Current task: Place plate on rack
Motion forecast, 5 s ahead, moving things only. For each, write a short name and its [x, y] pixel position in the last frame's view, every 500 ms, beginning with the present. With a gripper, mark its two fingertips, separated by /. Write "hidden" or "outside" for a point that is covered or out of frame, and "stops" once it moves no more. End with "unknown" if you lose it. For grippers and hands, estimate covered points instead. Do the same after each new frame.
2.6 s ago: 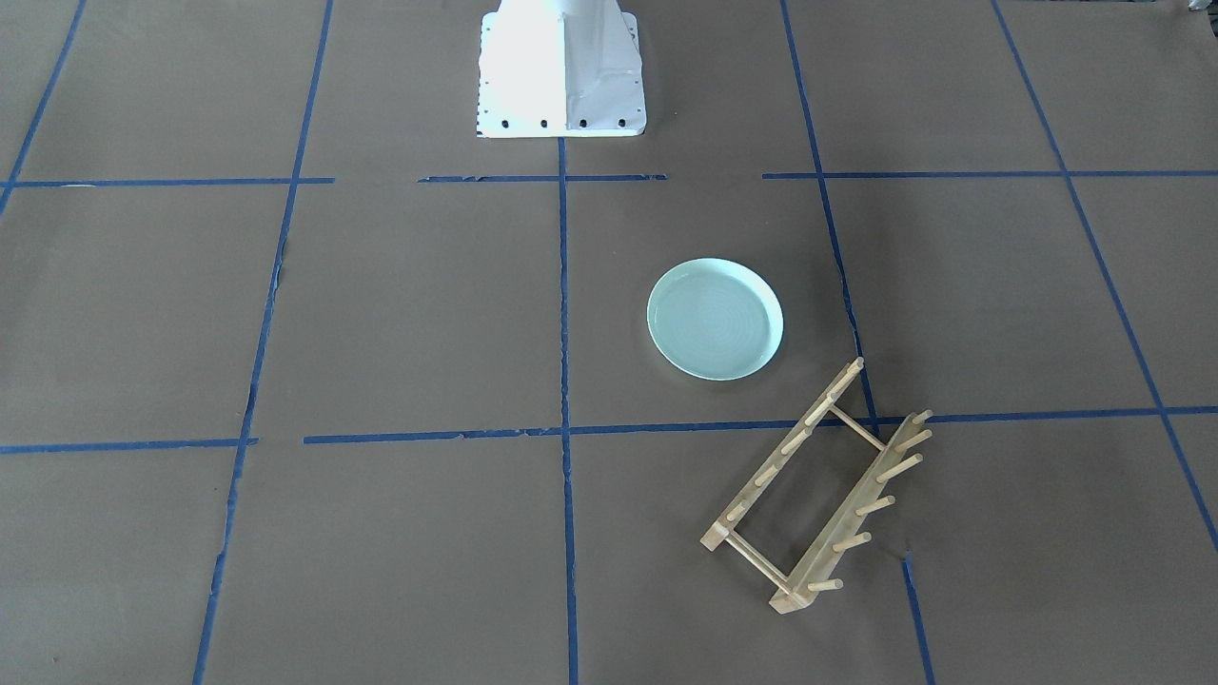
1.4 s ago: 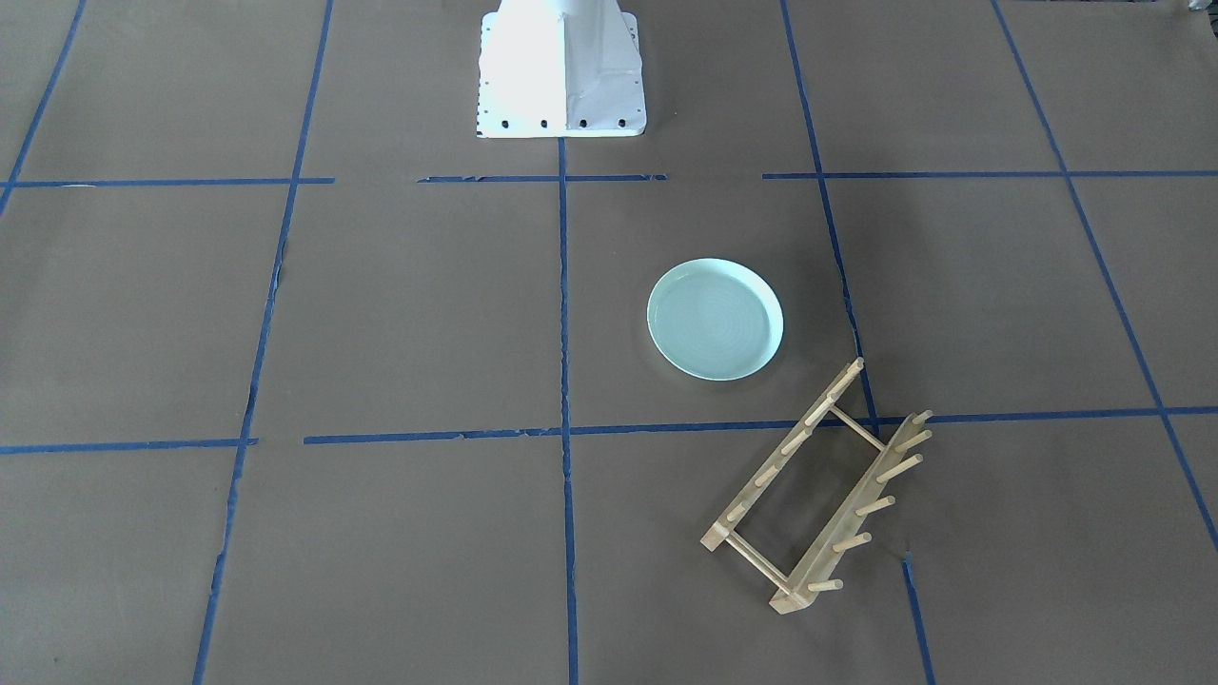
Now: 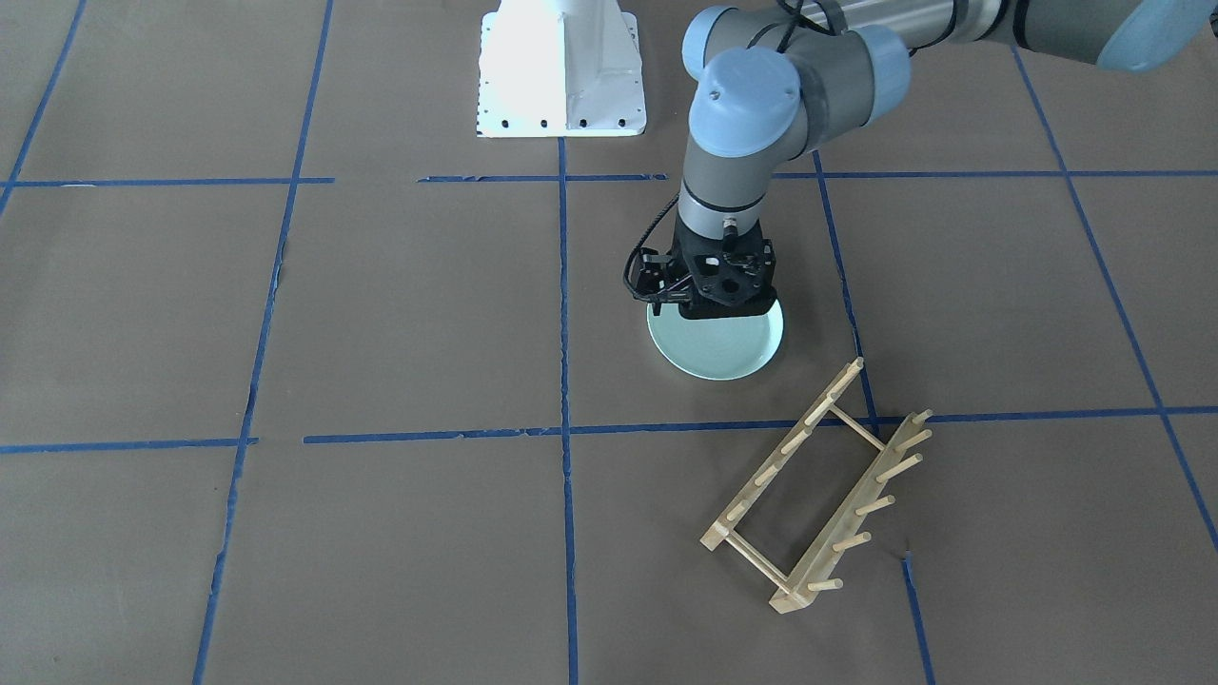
pale mint plate: [714, 320] [714, 320] [714, 320] [714, 320] [717, 325] [726, 335] [773, 377] [821, 419] [859, 457] [853, 468] [847, 478]
robot's left gripper: [732, 305]/[661, 309] [690, 303]/[629, 306] [680, 305]/[635, 306] [676, 309]/[643, 310] [659, 312]/[658, 312] [654, 323]/[652, 323] [679, 343]/[678, 343] [794, 362]/[794, 361] [882, 421]/[882, 420] [874, 443]/[874, 443] [857, 440]/[857, 439]

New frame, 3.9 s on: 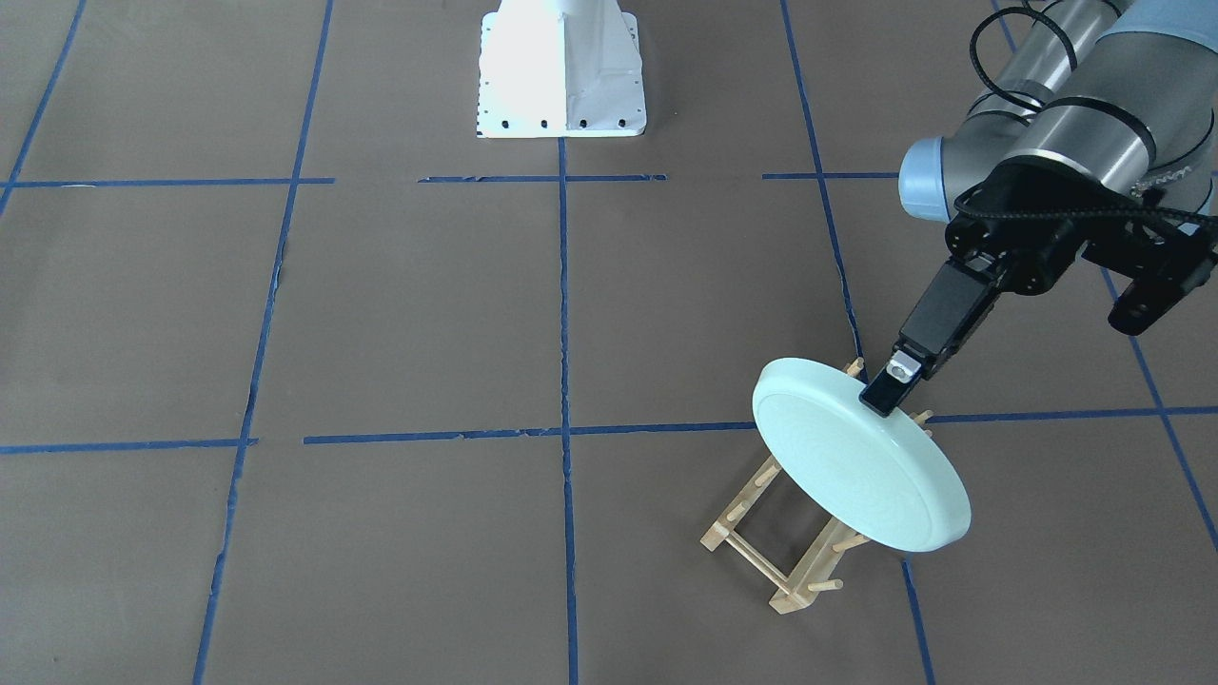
pale mint plate: [860, 455] [854, 466] [848, 477] [841, 485] [835, 490] [829, 496] [822, 503] [811, 519] [805, 529] stops
robot's left gripper: [871, 412]/[871, 412] [882, 443]/[882, 443] [858, 440]/[858, 439] [851, 445]/[851, 444] [844, 453]/[844, 453] [832, 465]/[832, 465] [820, 473]/[820, 473] [818, 476]/[816, 474] [885, 483]/[863, 470] [1097, 478]/[1033, 477] outside

